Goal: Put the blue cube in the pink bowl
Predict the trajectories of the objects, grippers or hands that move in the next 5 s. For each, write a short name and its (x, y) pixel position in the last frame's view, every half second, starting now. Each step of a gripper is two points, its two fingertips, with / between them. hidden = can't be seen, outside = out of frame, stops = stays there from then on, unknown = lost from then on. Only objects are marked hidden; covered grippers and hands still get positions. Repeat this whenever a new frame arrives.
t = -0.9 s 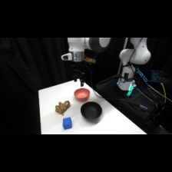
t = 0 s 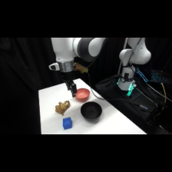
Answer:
blue cube: (67, 123) (67, 123) (67, 123) (67, 123) (67, 123) (67, 123) (67, 122) (68, 119) (69, 110) (72, 102) (76, 94)
black robot gripper: (74, 96)/(69, 90) (62, 106)/(60, 98) (61, 117)/(61, 108) (62, 122)/(63, 113) (63, 127)/(65, 118) (65, 128)/(65, 119) (66, 128)/(66, 120) (66, 125)/(66, 117) (68, 115)/(68, 108) (72, 106)/(71, 100) (77, 97)/(75, 92)

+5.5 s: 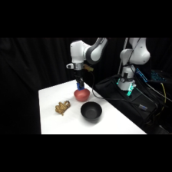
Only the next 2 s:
blue cube: (80, 86) (82, 86) (82, 91) (82, 96) (82, 96)
black robot gripper: (81, 88)/(80, 84) (83, 88)/(81, 85) (83, 91)/(81, 87) (82, 91)/(80, 87) (80, 87)/(78, 82)

